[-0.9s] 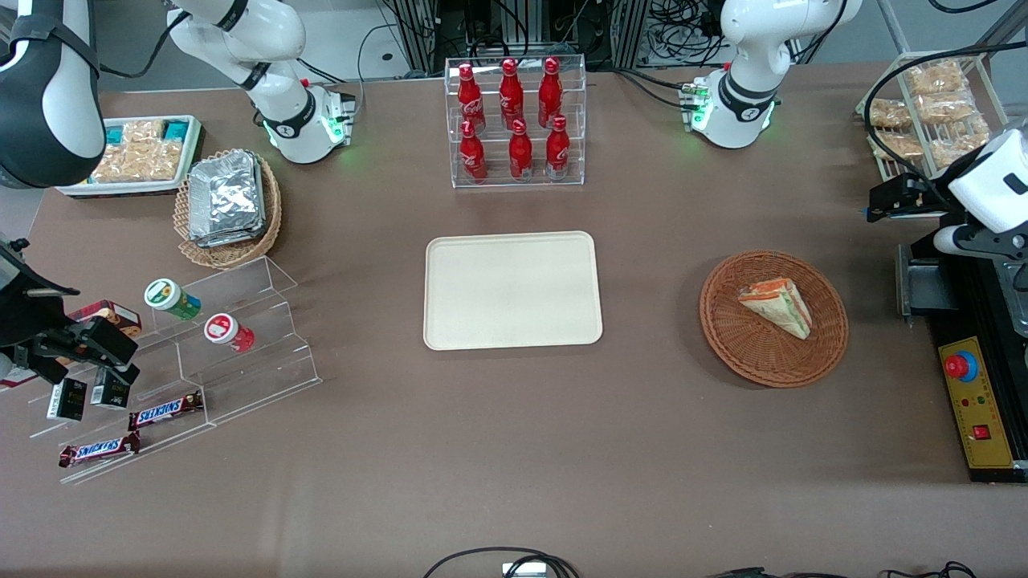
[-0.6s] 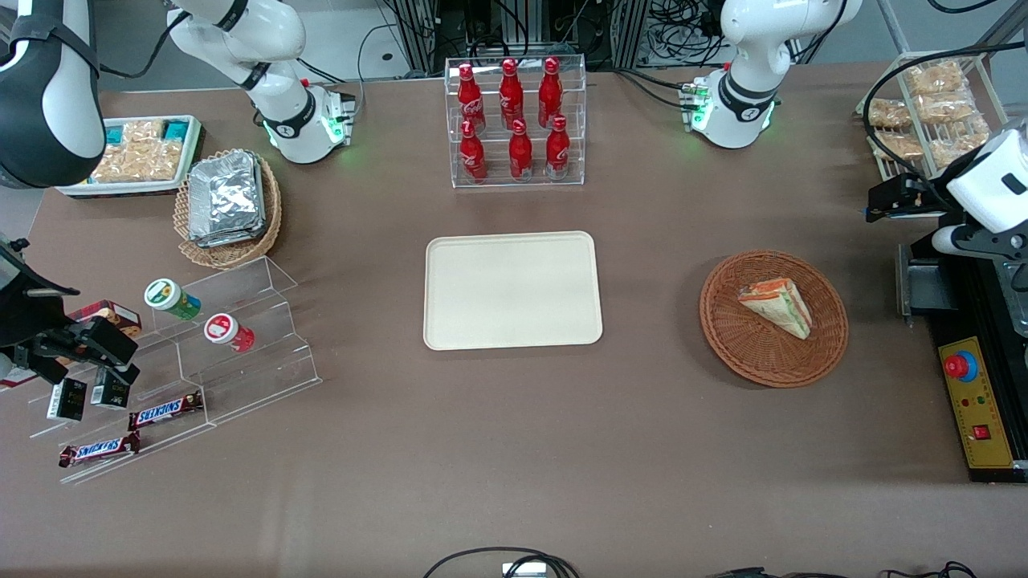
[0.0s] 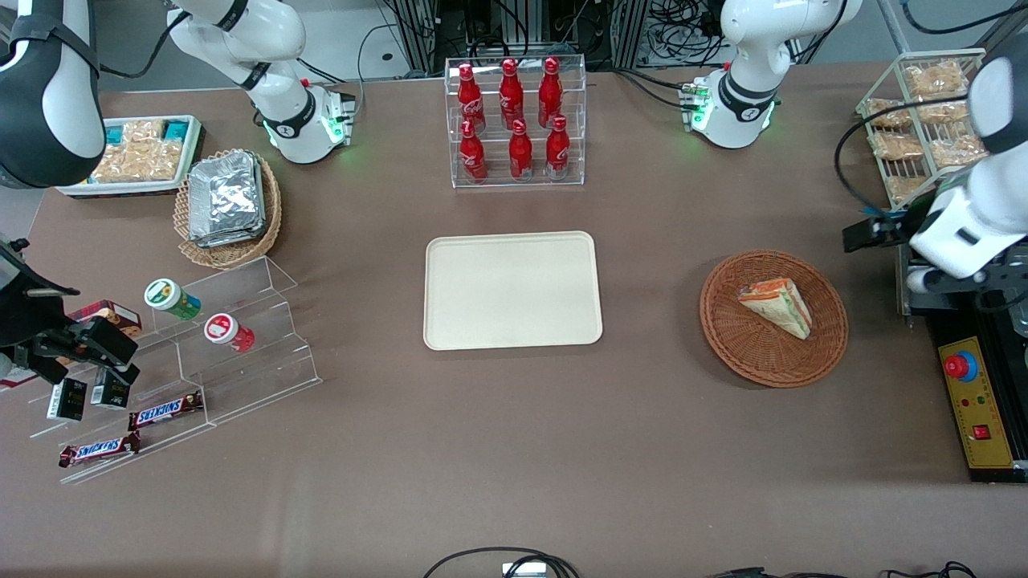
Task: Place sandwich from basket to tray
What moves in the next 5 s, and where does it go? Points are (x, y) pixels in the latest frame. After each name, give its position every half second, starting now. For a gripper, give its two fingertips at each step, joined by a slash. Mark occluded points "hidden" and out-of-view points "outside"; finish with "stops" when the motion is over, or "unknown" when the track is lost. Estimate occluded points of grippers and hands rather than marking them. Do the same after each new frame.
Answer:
wrapped triangular sandwich: (777, 305) (777, 305) (777, 305) (777, 305) (777, 305) (777, 305) (777, 305) (779, 305) (791, 300) (802, 304) (768, 306)
gripper: (848, 246)/(909, 242) (809, 275)/(858, 259) (798, 293)/(833, 264) (787, 306)/(812, 271) (779, 312)/(798, 275) (772, 314)/(789, 277) (769, 316)/(786, 280) (772, 312)/(784, 286) (787, 299)/(792, 291) (800, 299)/(806, 292) (765, 298)/(771, 293)

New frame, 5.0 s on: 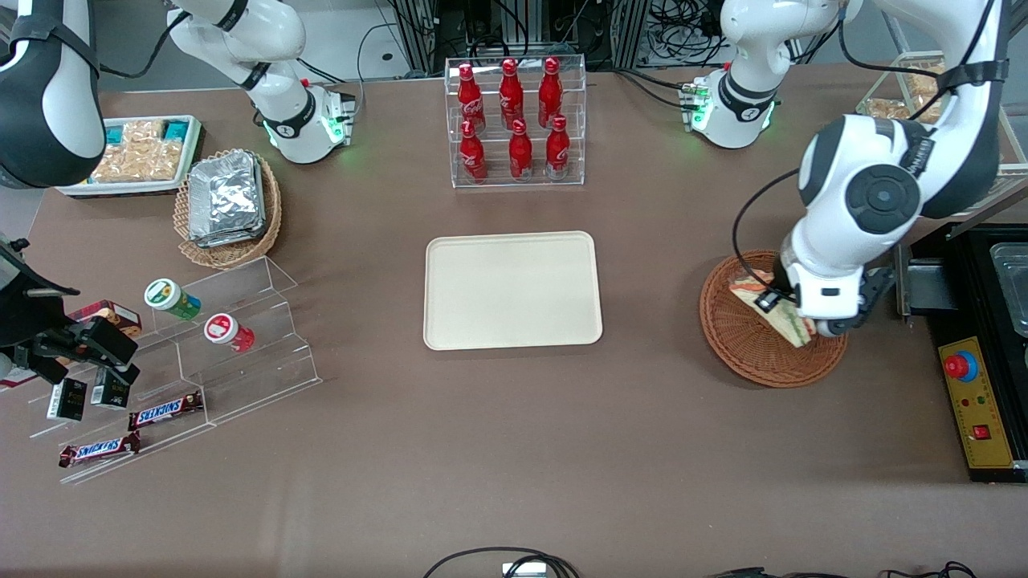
wrapped triangular sandwich: (774, 307) (695, 297) (640, 285) (585, 272) (560, 266) (556, 269) stops
gripper: (769, 298)/(775, 293) (688, 279)/(695, 275) (620, 253)/(628, 251) (577, 249)/(584, 249) (558, 248)/(565, 248) (555, 254)/(561, 255) (549, 261)/(567, 261) (541, 270)/(569, 269) (570, 305)/(600, 298) (666, 328)/(694, 312) (734, 327)/(779, 294)

